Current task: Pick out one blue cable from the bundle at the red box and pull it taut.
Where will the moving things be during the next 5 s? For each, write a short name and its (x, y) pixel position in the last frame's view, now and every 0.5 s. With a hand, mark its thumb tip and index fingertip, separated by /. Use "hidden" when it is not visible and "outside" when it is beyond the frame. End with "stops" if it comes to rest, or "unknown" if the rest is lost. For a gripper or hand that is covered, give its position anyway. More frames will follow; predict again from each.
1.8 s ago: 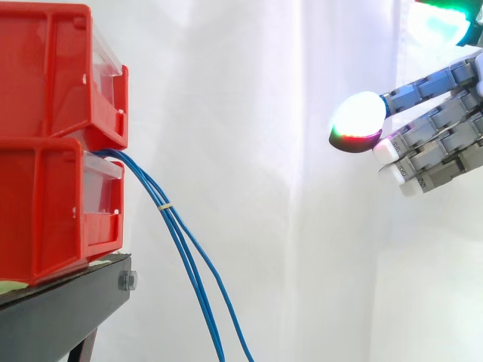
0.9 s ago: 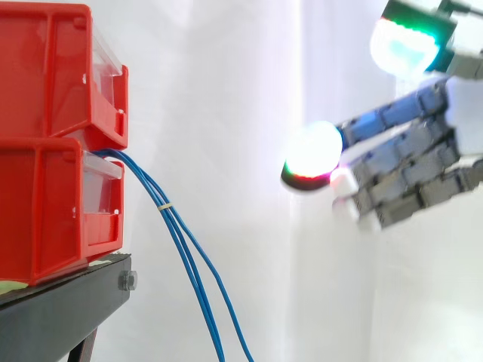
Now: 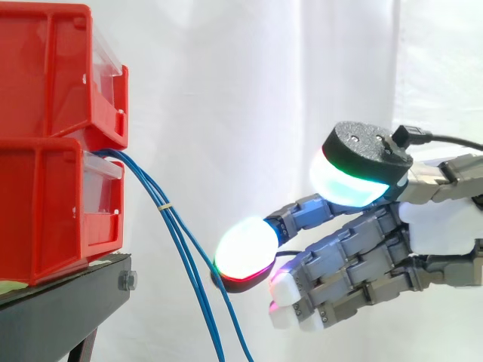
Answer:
blue cable bundle: (183, 240) (183, 240) (181, 241) (181, 241) (182, 241) (182, 241) (188, 239) (188, 235) (189, 232) (195, 230) (210, 226)
five-fingered robot hand: (321, 176)/(233, 253) (271, 187)/(181, 265) (221, 216)/(137, 293) (203, 221)/(116, 308) (208, 201)/(115, 302) (206, 194)/(125, 292) (197, 195)/(140, 259) (189, 188)/(136, 241) (182, 184)/(133, 227) (185, 170)/(140, 224) (185, 182)/(156, 222)

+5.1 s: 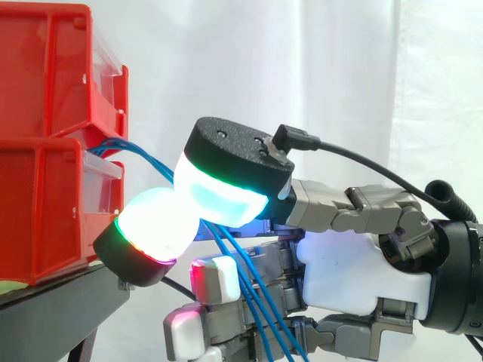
blue cable bundle: (213, 225) (212, 226) (222, 220) (239, 210) (241, 207) (245, 203) (248, 198) (250, 201) (252, 198) (251, 200) (248, 203)
five-fingered robot hand: (185, 186)/(159, 222) (191, 185)/(166, 228) (200, 173)/(181, 224) (210, 162)/(198, 210) (214, 180)/(203, 206) (214, 163)/(204, 199) (214, 146)/(205, 193) (215, 162)/(210, 200) (218, 161)/(214, 197) (217, 161)/(211, 197) (214, 161)/(206, 198)

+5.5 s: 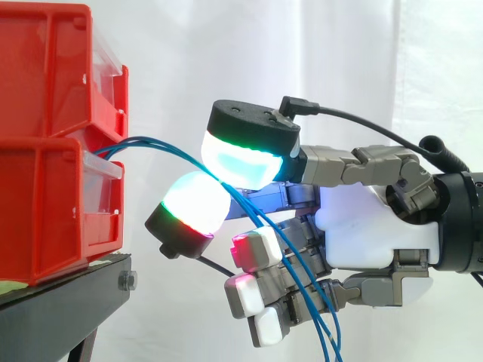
blue cable bundle: (246, 206) (256, 200) (254, 201) (249, 204) (247, 205) (247, 203) (247, 203) (248, 204) (252, 200) (256, 198) (257, 198)
five-fingered robot hand: (211, 162)/(201, 198) (216, 154)/(214, 198) (221, 161)/(216, 199) (224, 145)/(208, 201) (215, 148)/(204, 199) (212, 155)/(205, 197) (218, 138)/(204, 197) (216, 152)/(206, 199) (217, 156)/(212, 195) (225, 152)/(214, 192) (233, 152)/(214, 193)

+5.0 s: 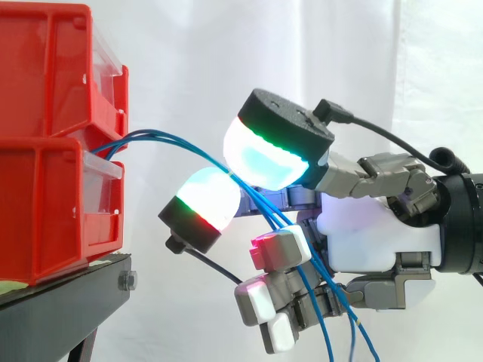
five-fingered robot hand: (233, 152)/(214, 193) (218, 152)/(212, 195) (218, 153)/(213, 193) (232, 179)/(216, 185) (240, 174)/(216, 188) (228, 158)/(213, 193) (224, 163)/(211, 197) (224, 165)/(211, 200) (218, 161)/(212, 201) (217, 158)/(213, 199) (222, 155)/(215, 194)

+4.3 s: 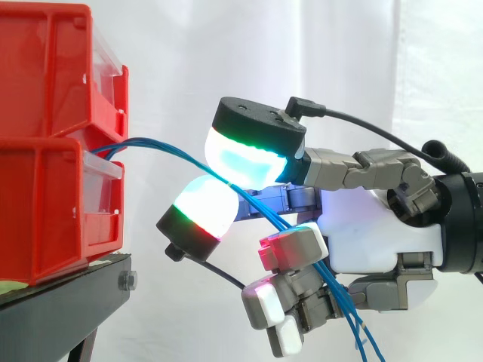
five-fingered robot hand: (215, 159)/(212, 201) (220, 156)/(214, 196) (225, 155)/(213, 190) (222, 148)/(210, 188) (220, 147)/(210, 191) (221, 154)/(210, 196) (220, 157)/(210, 197) (217, 157)/(210, 196) (216, 154)/(212, 195) (220, 159)/(212, 193) (228, 173)/(211, 190)

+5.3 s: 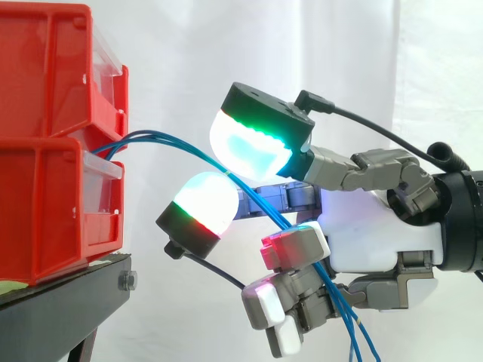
blue cable bundle: (257, 199) (255, 206) (254, 203) (255, 204) (261, 195) (263, 195) (264, 196) (266, 194) (264, 195) (266, 198) (268, 200)
five-fingered robot hand: (220, 144)/(211, 198) (217, 167)/(211, 206) (214, 152)/(208, 205) (212, 162)/(208, 204) (218, 146)/(215, 190) (220, 144)/(216, 187) (224, 153)/(216, 187) (236, 169)/(216, 183) (230, 134)/(209, 187) (226, 143)/(211, 189) (223, 151)/(213, 191)

